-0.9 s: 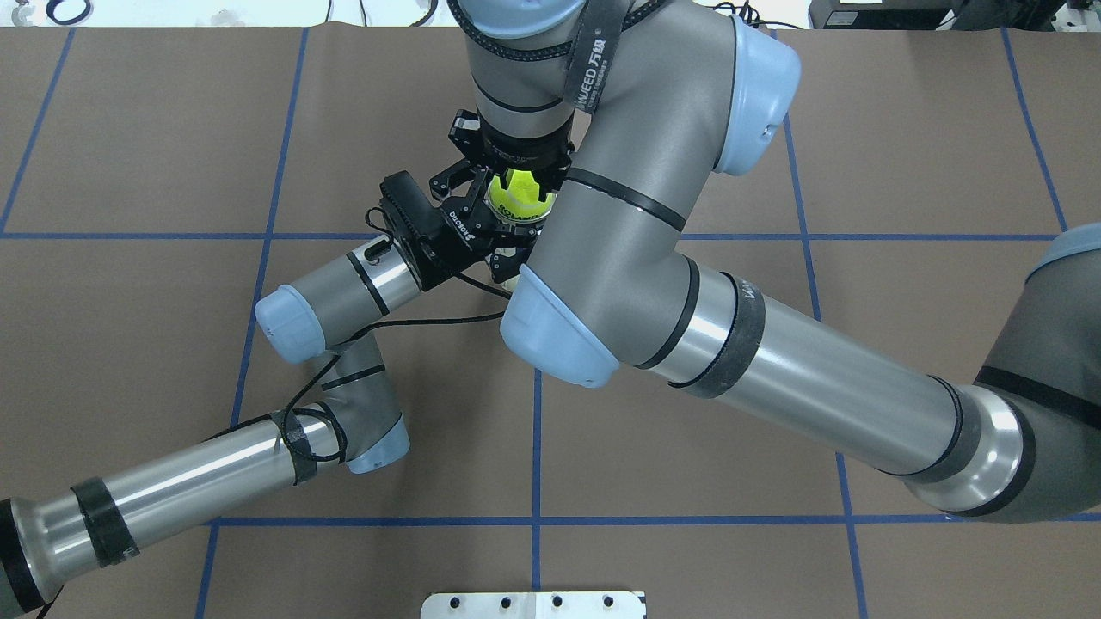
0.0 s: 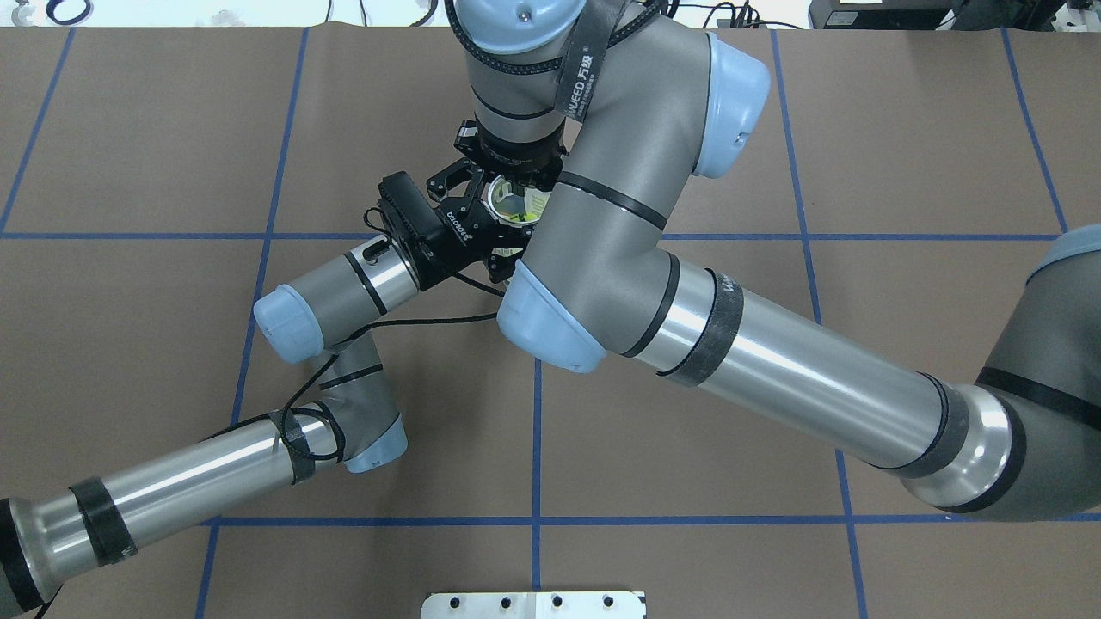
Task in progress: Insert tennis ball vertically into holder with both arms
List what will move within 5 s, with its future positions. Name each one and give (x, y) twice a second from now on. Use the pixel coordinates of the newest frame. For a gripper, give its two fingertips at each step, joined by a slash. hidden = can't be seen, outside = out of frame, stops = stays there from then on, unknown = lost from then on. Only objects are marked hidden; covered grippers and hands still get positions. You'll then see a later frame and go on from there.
robot's left gripper: (516, 164)/(557, 215) (516, 163)/(558, 215) (519, 147)/(562, 199) (503, 102)/(547, 156) (389, 37)/(430, 95) (214, 7)/(254, 65) outside/(64, 43) outside outside outside outside
robot's right gripper: (521, 188)/(521, 188) (515, 174)/(516, 174) (489, 123)/(557, 147) (552, 54)/(634, 81) (766, 18)/(846, 28) (1029, 52)/outside outside outside outside stops

